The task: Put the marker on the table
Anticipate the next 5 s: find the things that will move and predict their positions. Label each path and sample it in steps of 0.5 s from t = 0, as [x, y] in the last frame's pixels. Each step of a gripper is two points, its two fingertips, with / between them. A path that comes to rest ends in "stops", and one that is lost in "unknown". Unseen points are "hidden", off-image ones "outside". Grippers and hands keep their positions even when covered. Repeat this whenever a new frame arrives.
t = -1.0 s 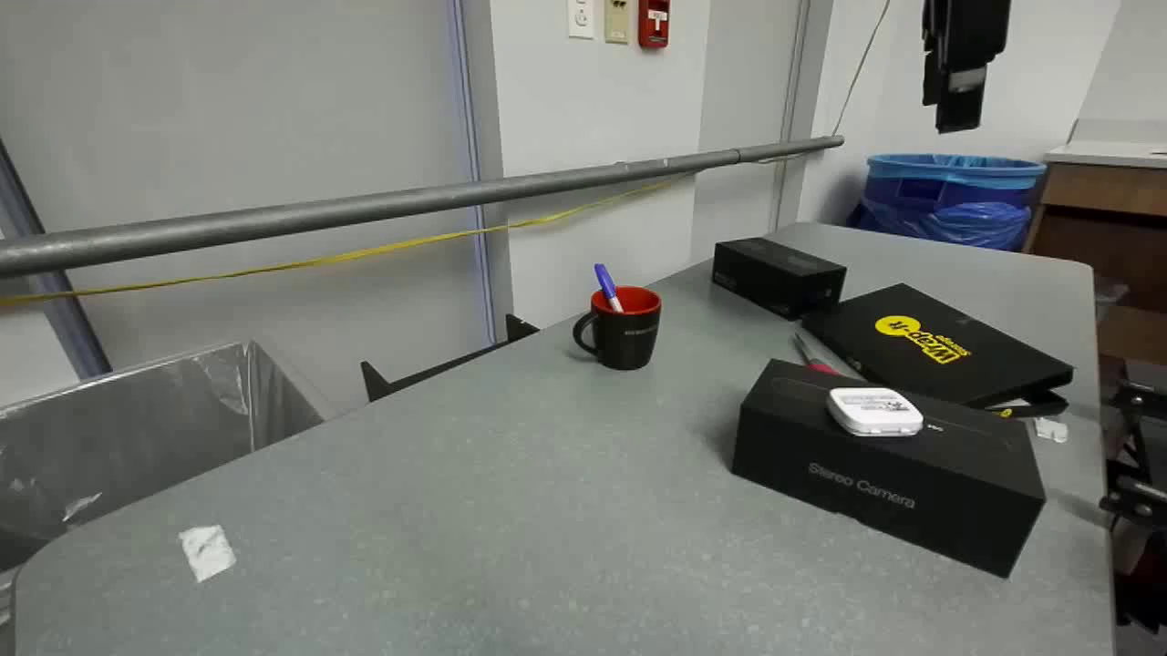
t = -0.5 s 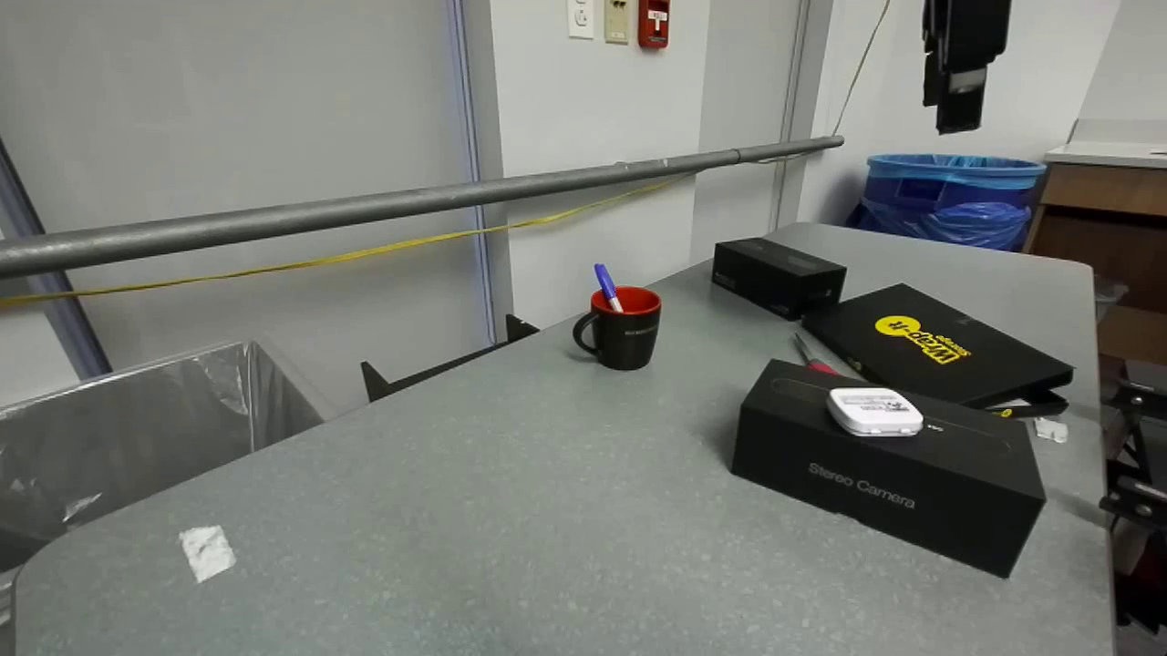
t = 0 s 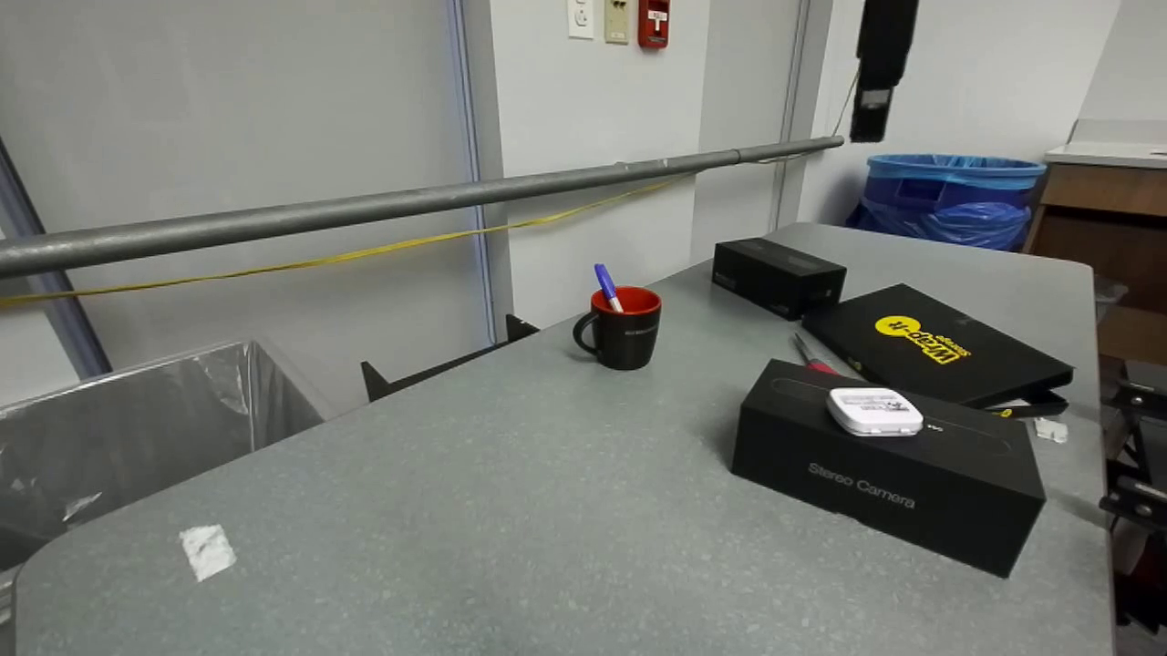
white marker with blue cap: [618, 310] [618, 310] [618, 310] [618, 310] [618, 310] [618, 310] [618, 310] [618, 310] [618, 310] [615, 300] [611, 283]
gripper: [864, 115]/[863, 137] [793, 152]/[777, 163] [778, 168]/[754, 180] [703, 245]/[665, 261] [672, 254]/[630, 269] [660, 254]/[617, 269] [646, 254]/[601, 270] [631, 263]/[584, 278] [619, 270]/[571, 284] [603, 279]/[572, 288] [588, 283]/[583, 285]

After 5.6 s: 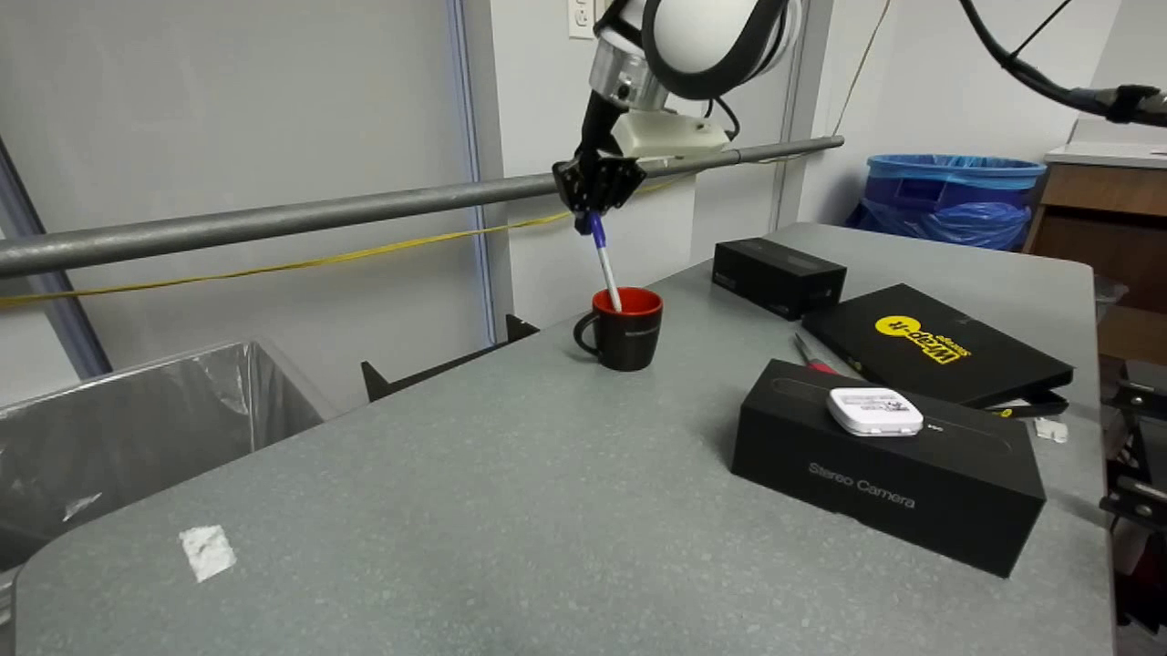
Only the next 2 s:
white marker with blue cap: [605, 262] [670, 238] [728, 311] [720, 331] [709, 343]
gripper: [585, 231]/[580, 232] [645, 207]/[640, 207] [705, 296]/[701, 297] [703, 301]/[688, 305] [708, 277]/[663, 288]

